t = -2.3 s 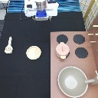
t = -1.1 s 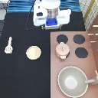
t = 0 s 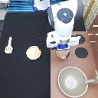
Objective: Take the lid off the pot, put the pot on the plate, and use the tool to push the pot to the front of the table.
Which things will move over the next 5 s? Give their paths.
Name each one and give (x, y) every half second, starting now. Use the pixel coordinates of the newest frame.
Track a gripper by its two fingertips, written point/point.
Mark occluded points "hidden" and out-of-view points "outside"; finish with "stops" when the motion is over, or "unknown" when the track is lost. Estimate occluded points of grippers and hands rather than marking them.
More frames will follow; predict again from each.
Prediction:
pink pot lid: (63, 49) (63, 49) (63, 49) (63, 49) (64, 45) (65, 41) (63, 36) (62, 35) (62, 34) (63, 37) (62, 38)
gripper: (56, 48)/(68, 47) (57, 49)/(68, 48) (57, 49)/(68, 48) (61, 49)/(64, 48) (63, 48)/(64, 47) (64, 40)/(65, 40) (62, 34)/(64, 34) (61, 34)/(62, 34) (61, 33)/(62, 33) (63, 36)/(64, 36) (63, 34)/(66, 34)

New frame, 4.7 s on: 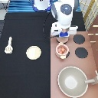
pink pot with handles: (62, 51) (62, 51) (62, 51) (62, 51) (62, 51) (62, 51) (62, 51) (62, 51) (62, 51) (62, 50) (62, 49)
gripper: (62, 37)/(63, 37) (63, 31)/(69, 31) (59, 32)/(70, 31) (55, 34)/(67, 34) (51, 43)/(63, 43) (51, 50)/(62, 50) (51, 49)/(61, 50) (51, 49)/(61, 49) (53, 49)/(58, 49) (55, 49)/(57, 49) (55, 48)/(57, 48)

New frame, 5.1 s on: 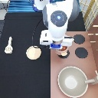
pink pot with handles: (62, 49) (55, 46) (45, 46) (33, 46) (27, 49) (30, 50) (32, 51) stops
gripper: (55, 47)/(56, 47) (48, 44)/(50, 44) (37, 44)/(39, 44) (26, 44)/(28, 44) (20, 47)/(22, 47) (23, 50)/(25, 50) (26, 50)/(28, 50) (26, 51)/(28, 51) (22, 50)/(29, 50) (15, 45)/(26, 46) (6, 42)/(18, 43)

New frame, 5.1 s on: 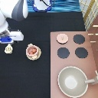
cream slotted spatula: (9, 46) (9, 46) (9, 46) (9, 46) (9, 46) (9, 46) (8, 46) (9, 43) (12, 39) (19, 36) (28, 35)
gripper: (5, 42)/(16, 42) outside/(9, 39) outside/(8, 40) (2, 44)/(12, 44) (5, 45)/(14, 45) (7, 45)/(12, 45) (8, 44)/(10, 44) (8, 40)/(10, 40) (12, 36)/(14, 36) (18, 34)/(21, 34) (28, 34)/(31, 34)

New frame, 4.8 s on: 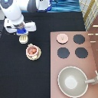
pink pot with handles: (32, 52) (32, 52) (32, 52) (32, 52) (32, 58) (31, 64) (31, 65) (31, 65) (31, 68) (33, 74) (33, 77)
round wooden plate: (34, 53) (34, 53) (34, 53) (34, 53) (33, 59) (33, 65) (33, 66) (33, 66) (33, 69) (34, 75) (34, 77)
cream slotted spatula: (24, 36) (34, 35) (36, 32) (35, 39) (34, 45) (33, 50) (33, 47) (31, 47) (30, 53) (29, 59) (33, 59)
gripper: (24, 34)/(26, 34) (33, 33)/(35, 33) (35, 31)/(37, 31) (34, 38)/(36, 38) (33, 45)/(35, 45) (32, 49)/(35, 48) (32, 44)/(34, 44) (30, 44)/(32, 44) (29, 51)/(31, 51) (29, 57)/(31, 57) (32, 57)/(34, 56)

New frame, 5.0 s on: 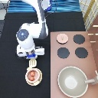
pink pot with handles: (33, 77) (33, 77) (32, 82) (31, 88) (31, 92) stops
round wooden plate: (34, 77) (34, 78) (34, 83) (33, 88) (33, 91) stops
cream slotted spatula: (33, 59) (36, 61) (35, 66) (35, 71) (34, 74) (35, 72) (36, 68) (36, 64) (37, 63) (38, 61) (38, 61)
gripper: (32, 57)/(34, 56) (35, 58)/(38, 58) (35, 64)/(37, 64) (34, 69)/(36, 69) (33, 72)/(36, 72) (35, 68)/(37, 68) (35, 63)/(38, 63) (34, 60)/(37, 60) (36, 58)/(39, 58) (36, 58)/(39, 58) (31, 56)/(41, 55)

